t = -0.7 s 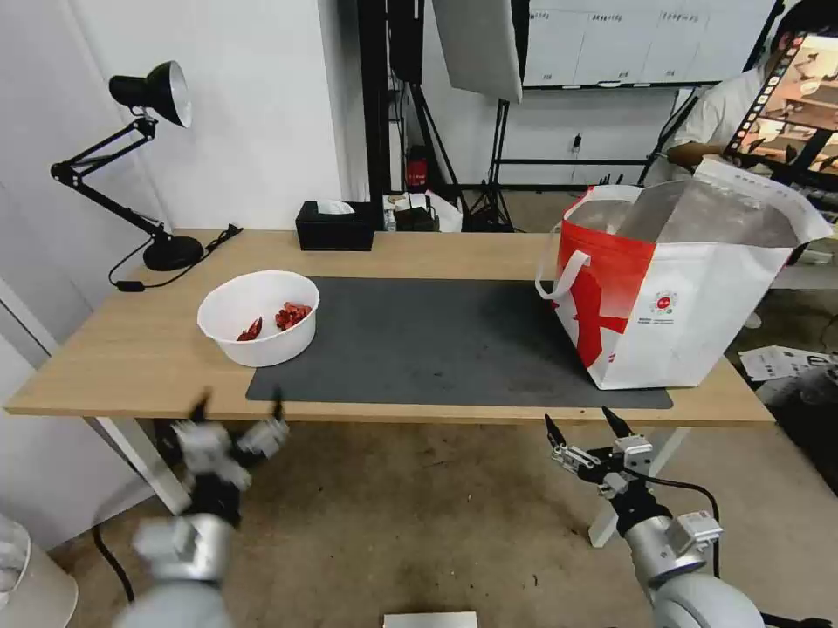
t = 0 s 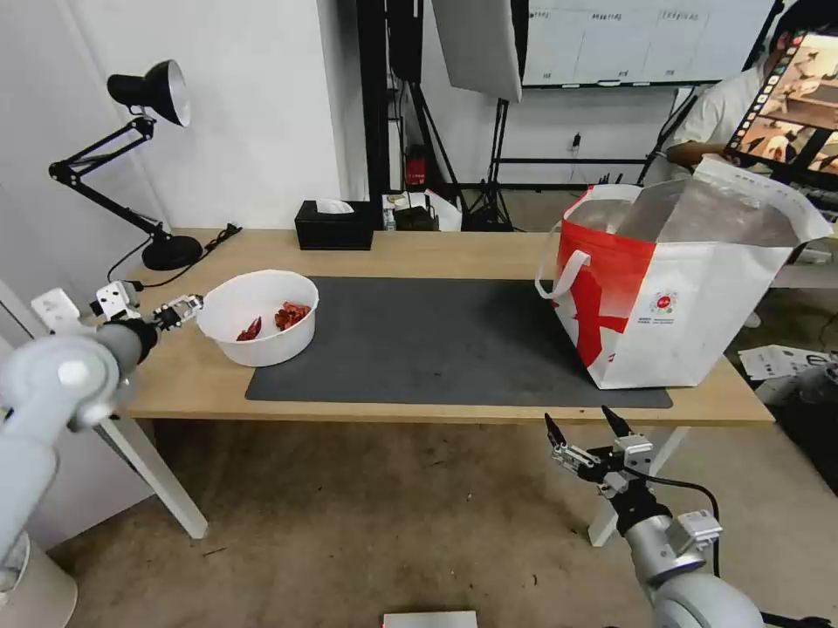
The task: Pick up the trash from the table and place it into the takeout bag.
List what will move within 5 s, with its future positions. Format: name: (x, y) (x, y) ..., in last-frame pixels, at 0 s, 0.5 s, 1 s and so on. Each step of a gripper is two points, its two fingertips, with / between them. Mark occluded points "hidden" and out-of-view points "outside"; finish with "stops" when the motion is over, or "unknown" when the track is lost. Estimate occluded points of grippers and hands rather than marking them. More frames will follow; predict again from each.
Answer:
white bowl with red food scraps: (258, 318) (258, 317) (259, 316) (261, 305) (267, 252) (323, 203) (470, 144) (585, 139) (637, 167) (652, 188) (648, 204)
robot's left gripper: (151, 323)/(200, 295) (184, 338)/(229, 313) (201, 336)/(228, 320) (214, 329)/(217, 328) (197, 266)/(197, 266) (240, 201)/(240, 201) (408, 113)/(408, 113) (543, 103)/(543, 103) (563, 138)/(564, 138) (612, 141)/(612, 141) (612, 135)/(638, 149)

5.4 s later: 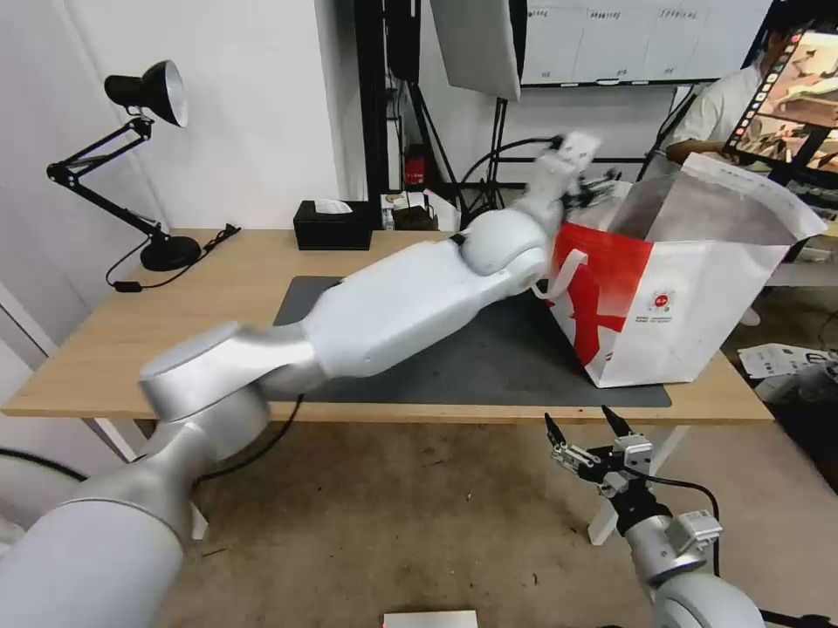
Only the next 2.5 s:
robot's left gripper: (555, 151)/(607, 173) (364, 239)/(420, 252) (251, 342)/(312, 348) (255, 404)/(315, 406) stops

